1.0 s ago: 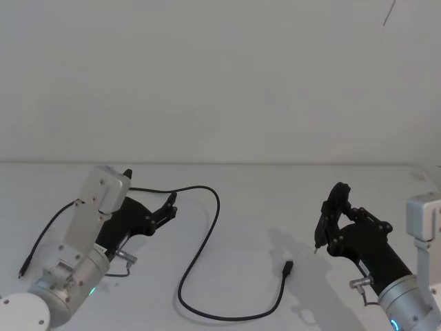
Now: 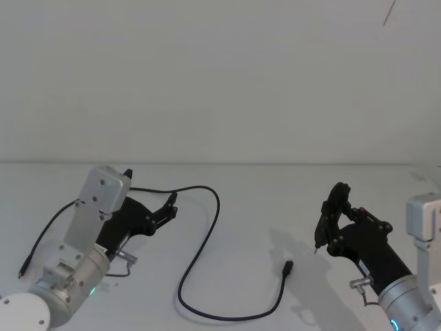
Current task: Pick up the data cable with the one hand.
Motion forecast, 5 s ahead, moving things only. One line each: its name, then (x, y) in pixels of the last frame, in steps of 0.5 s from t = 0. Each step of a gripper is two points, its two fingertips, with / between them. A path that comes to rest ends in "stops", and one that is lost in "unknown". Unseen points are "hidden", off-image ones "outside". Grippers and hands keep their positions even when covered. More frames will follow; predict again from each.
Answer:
black data cable: (170, 245) (170, 245) (170, 245) (170, 245) (170, 245) (170, 245) (170, 244) (169, 242) (167, 238) (165, 235) (163, 235)
robot's left gripper: (132, 168)/(176, 192) (141, 172)/(183, 198) (156, 200)/(192, 234) (171, 228)/(201, 271) (197, 242)/(223, 288) (217, 258)/(240, 304) (233, 270)/(253, 317) (240, 279)/(257, 324) (246, 291)/(255, 317) (248, 302)/(250, 307) (247, 302)/(248, 306)

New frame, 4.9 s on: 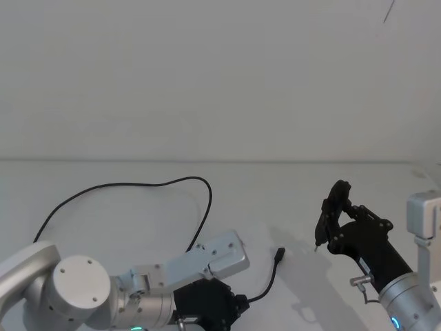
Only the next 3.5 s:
black electric screwdriver: (331, 212) (345, 193) (352, 176) (338, 172) (331, 183) (332, 191) (329, 193) (326, 195)
robot's left gripper: (248, 303)/(249, 306) (234, 294)/(235, 298) (228, 292)/(228, 296) (237, 297)/(238, 301) (241, 298)/(241, 303) stops
robot's right gripper: (328, 201)/(341, 197) (342, 178)/(356, 175) (349, 160)/(362, 157) (335, 156)/(348, 153) (328, 168)/(341, 164) (328, 176)/(340, 172) (324, 178)/(336, 175) (321, 179)/(333, 176)

